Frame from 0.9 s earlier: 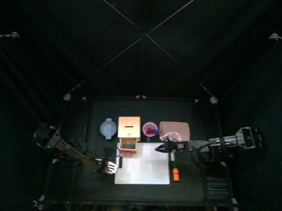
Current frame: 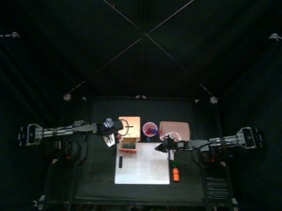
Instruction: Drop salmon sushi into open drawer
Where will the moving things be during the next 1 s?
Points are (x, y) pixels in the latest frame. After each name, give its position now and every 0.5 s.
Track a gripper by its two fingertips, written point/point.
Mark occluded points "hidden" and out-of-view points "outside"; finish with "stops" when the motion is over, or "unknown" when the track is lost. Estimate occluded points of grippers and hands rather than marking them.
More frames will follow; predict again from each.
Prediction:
salmon sushi: (117, 140) (122, 143) (128, 146)
left gripper: (117, 142)/(117, 137) (122, 145)/(122, 140) (128, 148)/(128, 143)

